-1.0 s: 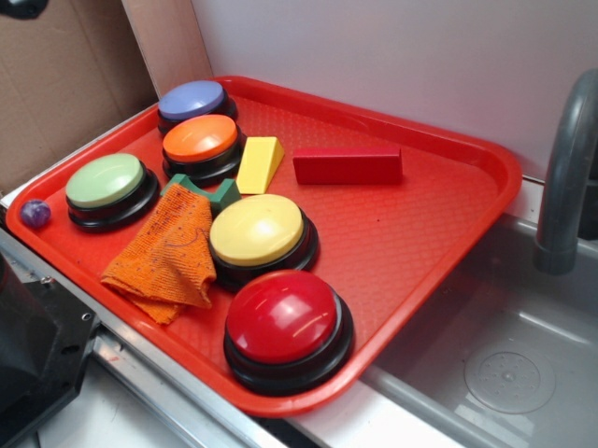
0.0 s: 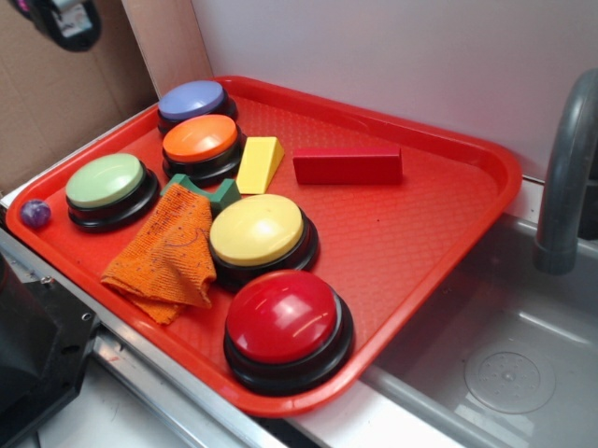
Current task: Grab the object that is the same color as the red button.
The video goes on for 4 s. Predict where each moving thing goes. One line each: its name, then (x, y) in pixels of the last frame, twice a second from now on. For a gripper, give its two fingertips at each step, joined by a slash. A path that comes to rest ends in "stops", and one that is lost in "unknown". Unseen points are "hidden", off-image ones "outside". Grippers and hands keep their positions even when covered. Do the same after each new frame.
red rectangular block: (348, 166) (348, 166) (348, 166) (348, 166) (348, 166) (341, 161) (308, 135) (276, 108) (256, 92)
robot's right gripper: (55, 21)/(90, 41) (160, 38)/(180, 72) (243, 70)/(259, 109) (310, 110)/(321, 149) (335, 138)/(345, 179) (346, 158)/(354, 190) (350, 170)/(355, 192) (312, 130)/(323, 149) (214, 93)/(235, 104)

